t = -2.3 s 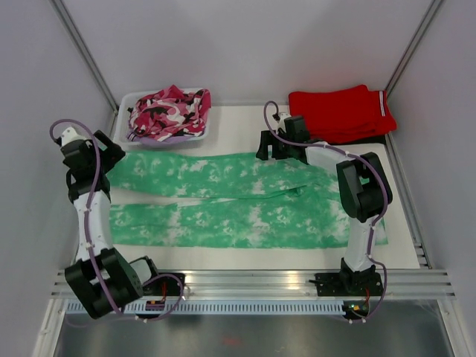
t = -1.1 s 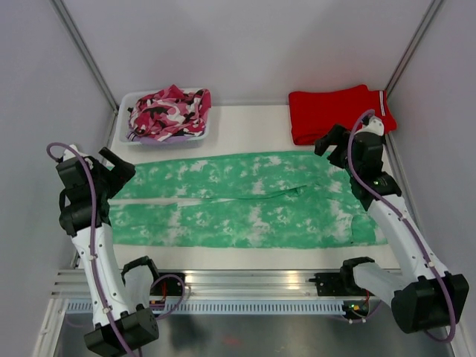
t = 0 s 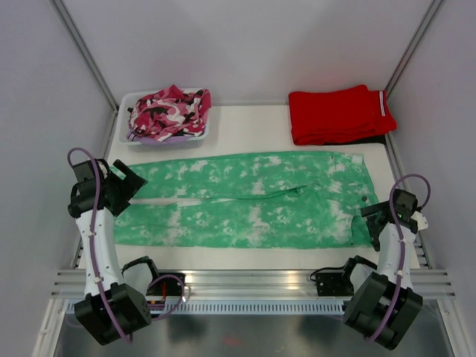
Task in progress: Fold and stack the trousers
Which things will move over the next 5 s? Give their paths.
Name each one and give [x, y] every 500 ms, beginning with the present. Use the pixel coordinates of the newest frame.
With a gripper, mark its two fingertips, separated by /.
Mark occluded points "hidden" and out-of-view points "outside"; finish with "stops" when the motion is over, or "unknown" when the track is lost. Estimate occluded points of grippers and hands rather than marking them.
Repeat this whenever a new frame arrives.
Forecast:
green tie-dye trousers: [248, 201] [248, 201] [248, 201] [248, 199] [248, 198] [247, 194] [243, 176] [242, 176] [240, 173] [241, 170] [245, 169]
robot's left gripper: [129, 202]/[145, 182] [126, 205]/[143, 185] [137, 235]/[147, 212] [129, 250]/[133, 229] [134, 248]/[137, 232] [136, 232]/[136, 232] [113, 192]/[113, 192] [120, 186]/[120, 186] [125, 178]/[125, 178] [105, 162]/[108, 160] [117, 174]/[136, 158]
robot's right gripper: [364, 217]/[372, 241] [360, 226]/[368, 250] [360, 230]/[361, 232] [359, 223]/[360, 228] [358, 220]/[361, 228] [365, 222]/[365, 222] [375, 185]/[375, 185] [357, 161]/[357, 161] [341, 152]/[341, 152] [341, 144]/[346, 147] [341, 130]/[361, 140]

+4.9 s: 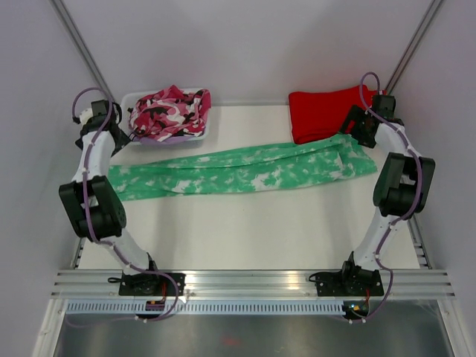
green tie-dye trousers: [245, 169] [245, 169] [245, 169] [250, 180] [252, 185] stops
robot's left gripper: [101, 163]/[119, 148] [140, 204]/[157, 186] [145, 202]/[161, 185] [139, 206]/[156, 189] [131, 206]/[144, 189] [141, 195]/[148, 183] [144, 187]/[147, 182] [143, 181]/[143, 181] [132, 175]/[134, 172] [139, 188]/[145, 178] [143, 180]/[143, 180]
robot's right gripper: [339, 132]/[358, 142] [335, 175]/[354, 188] [345, 170]/[351, 179] [355, 190]/[355, 190] [348, 180]/[359, 190] [325, 165]/[335, 171] [314, 169]/[325, 175] [313, 169]/[324, 175] [312, 170]/[323, 175] [310, 171]/[322, 176] [307, 175]/[319, 181]

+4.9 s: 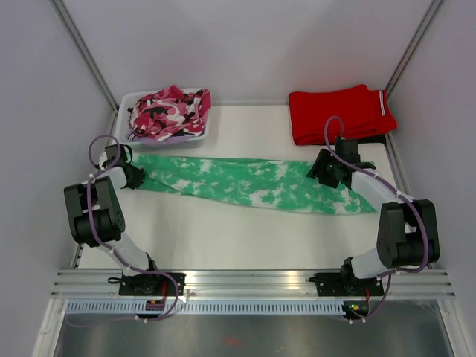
green tie-dye trousers: [253, 184] [253, 184] [250, 184] [248, 184] [247, 184] [247, 184] [247, 185] [245, 186] [262, 188] [280, 189] [284, 189]
robot's left gripper: [142, 181]/[143, 179] [138, 180]/[138, 180] [136, 195]/[137, 193] [103, 180]/[117, 162] [99, 175]/[119, 165] [108, 175]/[123, 169] [120, 168]/[120, 168] [107, 158]/[107, 158] [185, 149]/[185, 149] [251, 166]/[251, 166] [263, 182]/[269, 181]
robot's right gripper: [307, 175]/[319, 181] [306, 175]/[318, 181] [304, 176]/[317, 181] [293, 170]/[309, 176] [292, 174]/[309, 180] [295, 169]/[313, 175] [295, 170]/[313, 176] [281, 181]/[299, 185] [312, 157]/[331, 167] [323, 165]/[343, 176] [323, 168]/[343, 179]

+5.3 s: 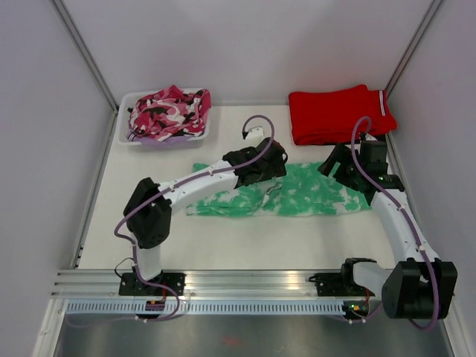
robot's left gripper: [255, 175]/[280, 169] [224, 198]/[240, 193] [257, 193]/[271, 191] [270, 218]/[282, 220] [252, 197]/[267, 196] [264, 193]/[279, 195] [268, 197]/[275, 198] [271, 189]/[271, 189] [268, 179]/[268, 179] [271, 185]/[271, 185] [265, 187]/[287, 189]
robot's right gripper: [319, 168]/[339, 178] [292, 177]/[311, 182] [285, 184]/[299, 188] [283, 184]/[296, 189] [277, 189]/[284, 191] [283, 190]/[283, 190] [283, 190]/[283, 190] [281, 179]/[281, 179] [277, 164]/[277, 164] [279, 168]/[287, 171] [287, 160]/[308, 167]

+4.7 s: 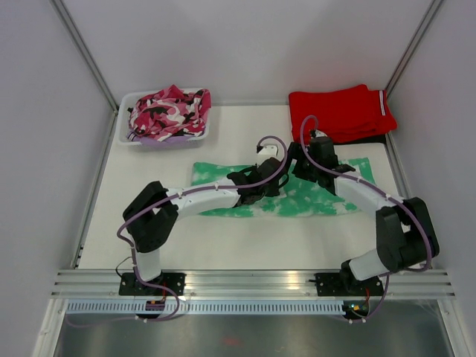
green tie-dye trousers: [284, 189] [284, 189] [284, 189] [284, 189] [284, 189] [272, 187] [257, 185] [235, 173] [266, 181] [272, 181] [279, 181]
robot's left gripper: [271, 185]/[277, 186] [263, 186]/[287, 187] [242, 177]/[267, 175] [202, 159]/[225, 153] [179, 185]/[199, 176] [198, 190]/[205, 187] [178, 173]/[178, 173] [176, 141]/[176, 141] [269, 150]/[269, 150] [292, 177]/[292, 177] [302, 172]/[302, 172]
robot's right gripper: [278, 167]/[297, 173] [288, 161]/[309, 168] [290, 168]/[311, 173] [293, 154]/[315, 156] [297, 159]/[319, 160] [303, 165]/[326, 168] [298, 179]/[320, 182] [303, 174]/[326, 182] [337, 161]/[358, 175] [349, 162]/[369, 179] [340, 174]/[357, 187]

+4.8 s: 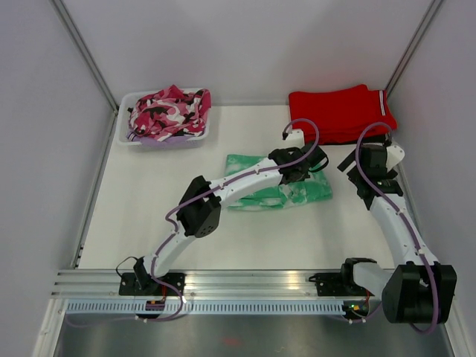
green tie-dye trousers: [275, 182] [283, 180] [285, 179] [278, 179] [260, 180] [240, 187] [245, 191] [246, 192] [245, 192] [245, 191] [245, 187]
robot's left gripper: [297, 174]/[297, 174] [309, 163]/[309, 163] [288, 167]/[288, 167] [278, 163]/[278, 163] [262, 160]/[262, 160] [239, 168]/[239, 168] [270, 190]/[270, 190] [271, 192]/[280, 190] [198, 161]/[219, 148] [186, 204]/[206, 196] [203, 200]/[208, 199]
robot's right gripper: [347, 165]/[366, 182] [342, 187]/[345, 189] [334, 179]/[343, 185] [317, 164]/[331, 169] [301, 182]/[310, 184] [272, 207]/[279, 208] [276, 207]/[288, 211] [303, 194]/[319, 201] [285, 182]/[308, 188] [278, 205]/[299, 208] [277, 201]/[285, 202]

